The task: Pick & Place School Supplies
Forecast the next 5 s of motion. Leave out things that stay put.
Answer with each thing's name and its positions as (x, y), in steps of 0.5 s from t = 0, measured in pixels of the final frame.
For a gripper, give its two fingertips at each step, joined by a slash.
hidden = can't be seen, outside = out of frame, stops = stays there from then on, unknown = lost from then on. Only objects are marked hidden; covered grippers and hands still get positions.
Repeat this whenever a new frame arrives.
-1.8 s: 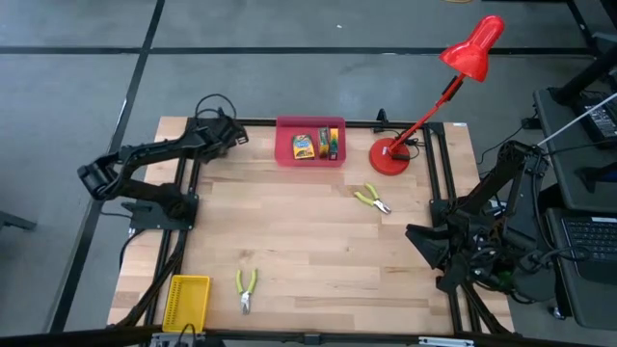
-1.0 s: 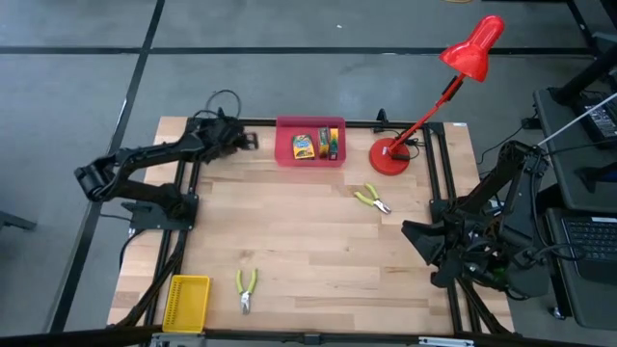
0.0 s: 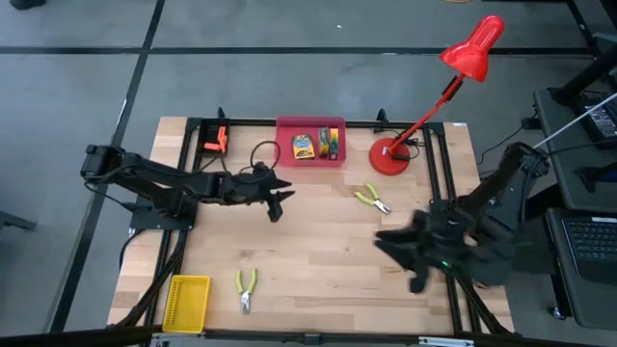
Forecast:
green-handled pliers: (373, 200) (373, 200) (373, 200) (373, 200) (372, 199) (371, 198) (370, 198) (370, 198) (370, 198) (371, 196) (341, 218)
robot's left gripper: (292, 185)/(295, 192) (277, 170)/(281, 178) (268, 169)/(271, 176) (267, 172)/(270, 178) (268, 171)/(271, 177) (269, 172)/(271, 178) (268, 175)/(271, 181) (264, 179)/(267, 186) (262, 185)/(265, 192) stops
robot's right gripper: (377, 241)/(378, 233) (367, 199)/(372, 195) (379, 217)/(384, 213) (383, 220)/(393, 213) (383, 220)/(392, 215) (376, 222)/(377, 222) (360, 229)/(361, 228) (362, 219)/(369, 210) (368, 206)/(379, 198) (369, 203)/(380, 200) (340, 224)/(343, 223)

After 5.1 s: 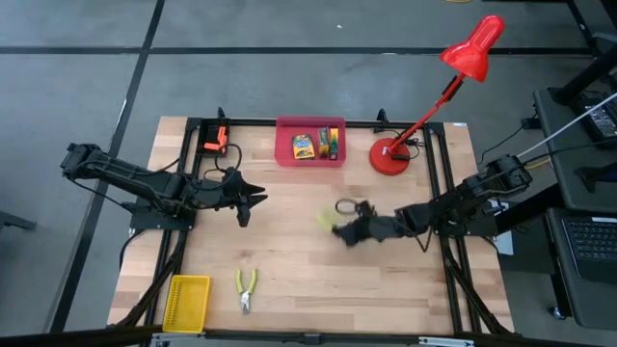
green-handled pliers: (334, 224) (308, 236) (306, 238) (301, 234) (299, 230) (273, 249) (247, 268) (224, 282) (203, 294) (185, 305) (188, 302)
robot's left gripper: (266, 190)/(268, 196) (284, 216)/(283, 222) (293, 232)/(290, 238) (294, 228)/(292, 235) (293, 230)/(293, 231) (291, 239)/(291, 241) (256, 265)/(257, 266) (206, 267)/(207, 269) (200, 273)/(202, 274) (196, 295)/(198, 295) (194, 291)/(200, 293)
robot's right gripper: (334, 228)/(338, 227) (312, 246)/(314, 241) (310, 247)/(312, 242) (309, 243)/(310, 239) (307, 241)/(308, 236) (305, 230)/(306, 224) (302, 219)/(303, 213) (302, 221)/(303, 214) (303, 226)/(304, 219) (305, 239)/(306, 230) (306, 242)/(307, 234)

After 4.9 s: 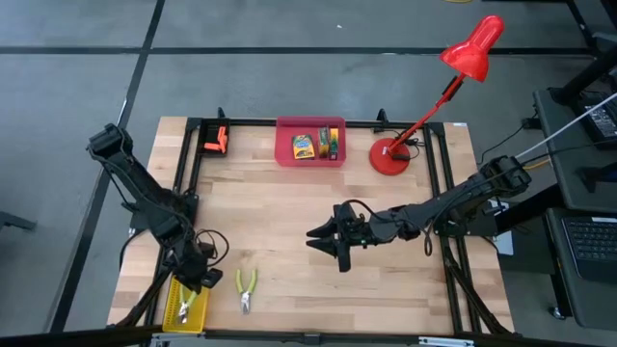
green-handled pliers: (246, 291) (246, 291) (246, 291) (244, 292) (241, 291) (225, 284) (194, 287) (184, 290) (188, 296) (191, 301) (192, 302)
robot's left gripper: (196, 293)/(198, 294) (201, 292)/(212, 296) (230, 272)/(239, 274) (234, 278)/(245, 280) (244, 277)/(246, 278) (220, 267)/(221, 267) (195, 269)/(197, 270) (186, 274)/(188, 275) (189, 282)/(190, 283) (182, 280)/(193, 289) (221, 246)/(223, 257)

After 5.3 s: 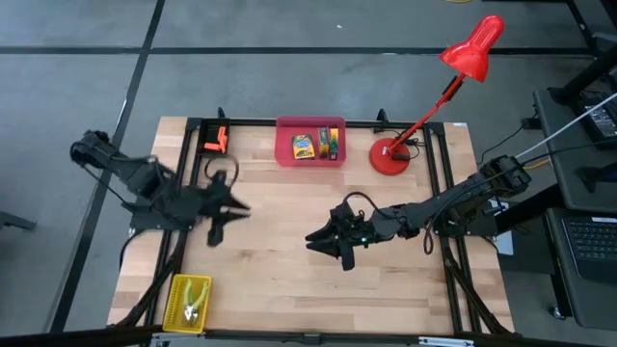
robot's left gripper: (249, 213)/(249, 218) (268, 194)/(267, 196) (256, 200)/(256, 200) (243, 199)/(243, 199) stops
robot's right gripper: (306, 246)/(306, 239) (312, 235)/(311, 228) (329, 228)/(328, 220) (355, 211)/(352, 201) (364, 208)/(362, 197) (365, 215)/(364, 205) (404, 209)/(400, 197) (406, 220)/(401, 209) (392, 223)/(388, 213) (389, 214)/(386, 204) (391, 208)/(389, 199)

